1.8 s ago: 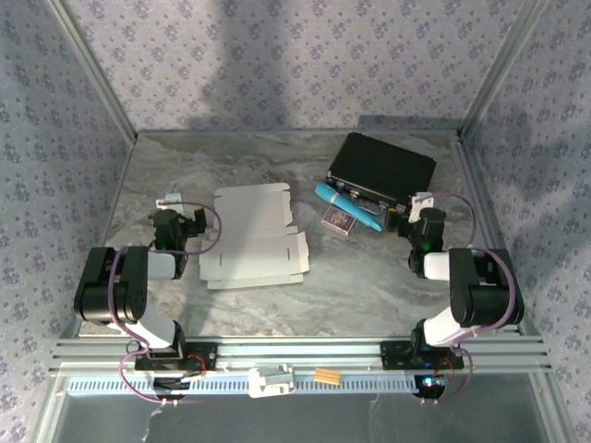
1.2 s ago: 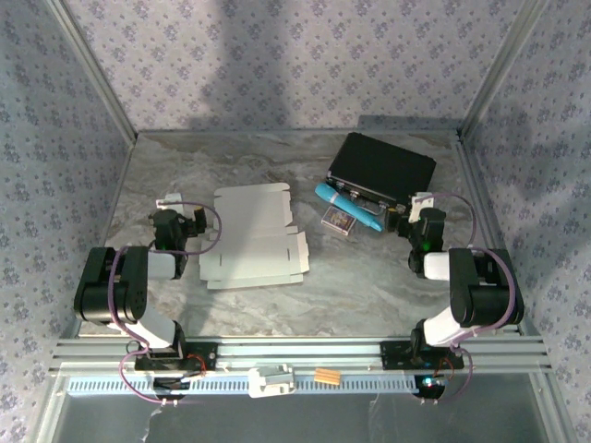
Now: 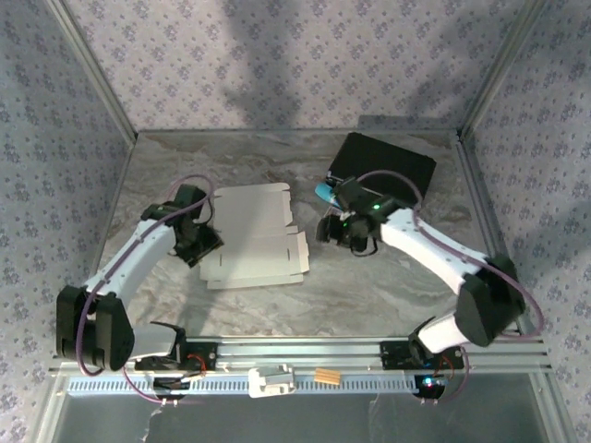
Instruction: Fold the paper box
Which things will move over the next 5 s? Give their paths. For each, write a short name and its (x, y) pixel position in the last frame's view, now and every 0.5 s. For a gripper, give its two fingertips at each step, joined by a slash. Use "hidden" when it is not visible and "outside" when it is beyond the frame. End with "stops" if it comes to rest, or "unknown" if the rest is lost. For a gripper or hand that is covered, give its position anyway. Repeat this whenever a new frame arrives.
white cardboard box blank: (253, 237) (253, 237) (257, 218) (263, 180) (267, 154) (267, 160) (267, 166) (270, 164) (275, 157) (279, 150) (280, 148)
robot's left gripper: (202, 258)/(217, 248) (196, 270)/(210, 259) (205, 260)/(217, 252) (220, 175)/(234, 162) (233, 148)/(246, 125) (223, 158)/(237, 138) (222, 165)/(223, 164) (225, 141)/(225, 139) (233, 140)/(233, 138) (235, 139)/(235, 138) (235, 147)/(236, 132)
robot's right gripper: (323, 236)/(344, 242) (301, 255)/(315, 257) (304, 250)/(305, 250) (318, 192)/(318, 191) (309, 168)/(309, 167) (293, 176)/(294, 175) (279, 185)/(291, 171) (391, 155)/(406, 174) (331, 159)/(329, 180) (323, 153)/(321, 161) (326, 147)/(326, 147)

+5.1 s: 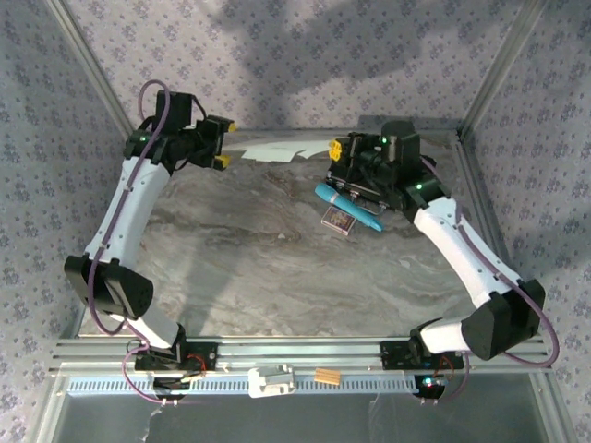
white cardboard box blank: (280, 149) (298, 187) (290, 215) (313, 242) (311, 246) (275, 234) (274, 234) (280, 211) (256, 171) (259, 175) (260, 175)
robot's left gripper: (228, 155)/(232, 131) (196, 171)/(213, 157) (207, 201)/(227, 195) (229, 214)/(250, 225) (214, 207)/(237, 211) (163, 221)/(180, 209) (212, 178)/(220, 165) (238, 141)/(245, 127) (249, 132)/(258, 120) (259, 142)/(268, 131) (263, 149)/(274, 139)
robot's right gripper: (331, 145)/(331, 146) (353, 162)/(353, 163) (325, 180)/(325, 181) (319, 188)/(319, 189) (302, 191)/(302, 192) (260, 184)/(260, 184) (266, 179)/(267, 179) (288, 156)/(288, 156) (294, 137)/(294, 137) stops

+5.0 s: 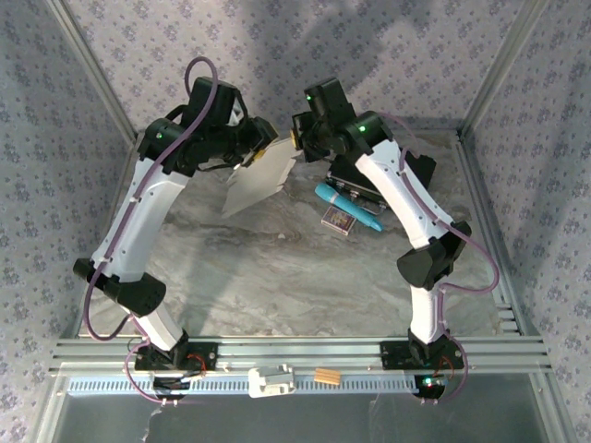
white cardboard box blank: (260, 175) (259, 172) (258, 170) (257, 168) (256, 168) (257, 176) (259, 184) (260, 190) (261, 192) (261, 194) (264, 198)
robot's left gripper: (263, 149)/(273, 139) (266, 153)/(276, 143) (268, 149)/(277, 138) (269, 148)/(276, 139) (232, 138)/(239, 118) (211, 194)/(213, 187) (208, 196)/(210, 186) (224, 194)/(227, 184) (227, 199)/(233, 187) (230, 207)/(242, 196) (204, 230)/(220, 216)
robot's right gripper: (295, 137)/(295, 138) (297, 137)/(297, 137) (295, 138)/(295, 139) (298, 140)/(298, 140) (306, 147)/(306, 148) (313, 149)/(313, 149) (311, 156)/(311, 156) (308, 158)/(308, 159) (306, 156)/(306, 157) (307, 154)/(307, 154) (312, 167)/(312, 168)

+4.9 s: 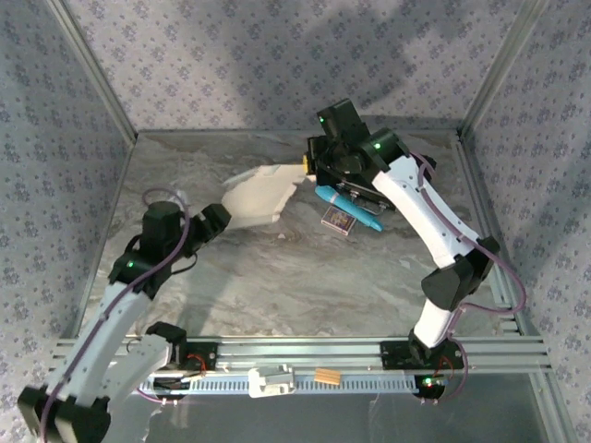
white cardboard box blank: (262, 195) (271, 213) (280, 232) (290, 236) (275, 220) (271, 211) (267, 202) (268, 201) (272, 200) stops
robot's left gripper: (210, 227)/(227, 212) (189, 237)/(201, 222) (186, 240)/(199, 224) (186, 257)/(194, 247) (187, 252)/(196, 243) (187, 246)/(196, 237) (195, 230)/(209, 226) (207, 220)/(222, 219) (216, 219)/(230, 219) (221, 218)/(235, 219) (217, 216)/(234, 216)
robot's right gripper: (307, 165)/(307, 166) (349, 190)/(349, 191) (278, 182)/(278, 182) (261, 193)/(261, 194) (249, 181)/(249, 181) (249, 167)/(249, 167) stops

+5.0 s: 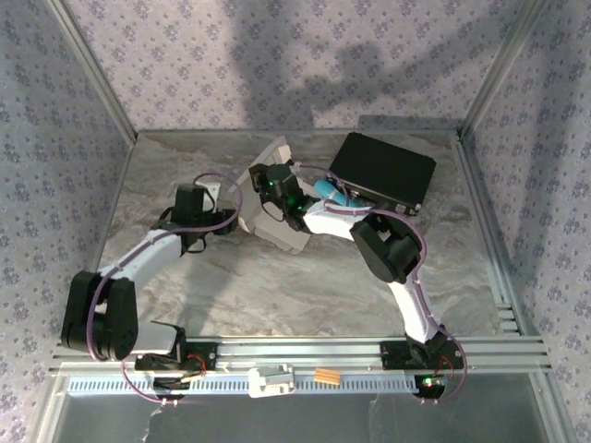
white cardboard box blank: (275, 197) (272, 206) (272, 207) (271, 209) (266, 215) (264, 215) (266, 217) (269, 219) (271, 229) (263, 225) (262, 219)
robot's left gripper: (217, 216)/(234, 216) (209, 212)/(234, 212) (204, 202)/(230, 205) (203, 210)/(225, 213) (213, 207)/(213, 207) (214, 210)/(215, 210) (215, 208)/(216, 208) (216, 209)/(217, 209) (203, 202)/(221, 204) (176, 230)/(180, 221) (200, 229)/(200, 220)
robot's right gripper: (251, 169)/(251, 170) (250, 177)/(250, 178) (255, 173)/(255, 173) (260, 170)/(260, 171) (258, 159)/(261, 174) (266, 158)/(270, 174) (259, 163)/(264, 175) (262, 169)/(263, 172) (265, 183)/(265, 183) (266, 178)/(266, 178) (271, 170)/(271, 171)

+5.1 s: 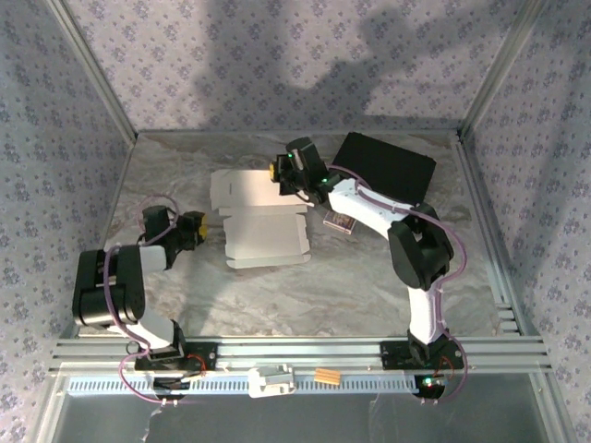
white cardboard box blank: (262, 218) (264, 215) (264, 212) (264, 209) (264, 209) (259, 213) (258, 215) (262, 216) (267, 217) (272, 215) (278, 215)
robot's left gripper: (206, 226)/(205, 217) (217, 221)/(216, 213) (221, 217)/(220, 207) (225, 219)/(225, 206) (225, 222)/(225, 207) (213, 238)/(222, 223) (183, 235)/(191, 225) (188, 229)/(195, 223) (202, 221)/(212, 218) (209, 219)/(221, 219) (217, 218)/(229, 219)
robot's right gripper: (273, 169)/(273, 170) (276, 167)/(276, 167) (275, 165)/(275, 166) (277, 162)/(277, 162) (276, 161)/(276, 161) (269, 163)/(269, 163) (257, 167)/(257, 168) (257, 179)/(257, 180) stops

